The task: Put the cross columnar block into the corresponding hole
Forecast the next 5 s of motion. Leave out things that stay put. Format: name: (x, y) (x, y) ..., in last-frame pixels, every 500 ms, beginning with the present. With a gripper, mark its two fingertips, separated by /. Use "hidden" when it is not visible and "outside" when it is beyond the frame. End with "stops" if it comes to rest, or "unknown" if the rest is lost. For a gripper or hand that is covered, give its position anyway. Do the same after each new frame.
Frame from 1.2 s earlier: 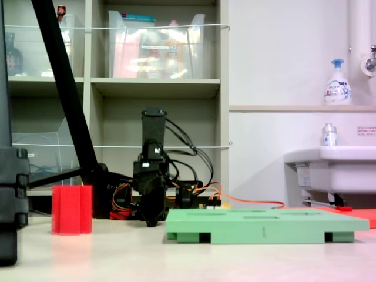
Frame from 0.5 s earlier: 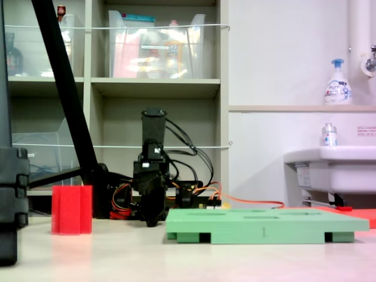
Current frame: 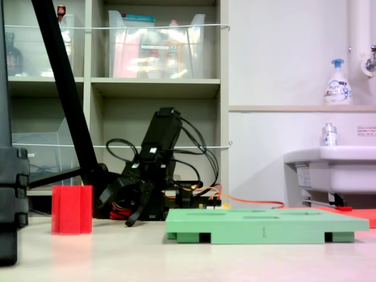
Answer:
red cross-shaped block: (72, 210) (72, 210) (72, 210) (72, 210) (72, 210) (72, 209) (80, 199) (109, 179) (206, 173) (240, 179) (274, 184)
black robot gripper: (98, 208)/(129, 225) (98, 139)/(132, 148) (72, 143)/(121, 160) (48, 166)/(107, 189) (36, 181)/(98, 205) (33, 190)/(95, 210) (55, 188)/(103, 197) (92, 167)/(135, 177) (187, 164)/(231, 166) (219, 171)/(263, 169) (251, 178)/(296, 172)

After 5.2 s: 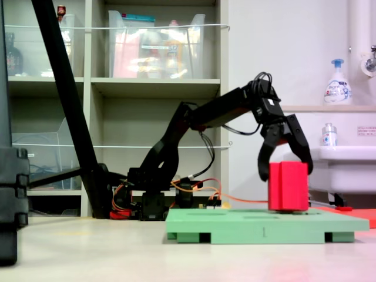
red cross-shaped block: (288, 186) (304, 189) (305, 190) (301, 197) (300, 209) stops
black robot gripper: (264, 180)/(309, 173) (279, 182)/(324, 172) (281, 183)/(325, 172) (277, 190)/(322, 180) (276, 200)/(321, 192) (275, 207)/(325, 200) (248, 152)/(317, 155) (188, 147)/(233, 151) (128, 142)/(149, 147) (140, 216)/(149, 220) (154, 226)/(157, 226)

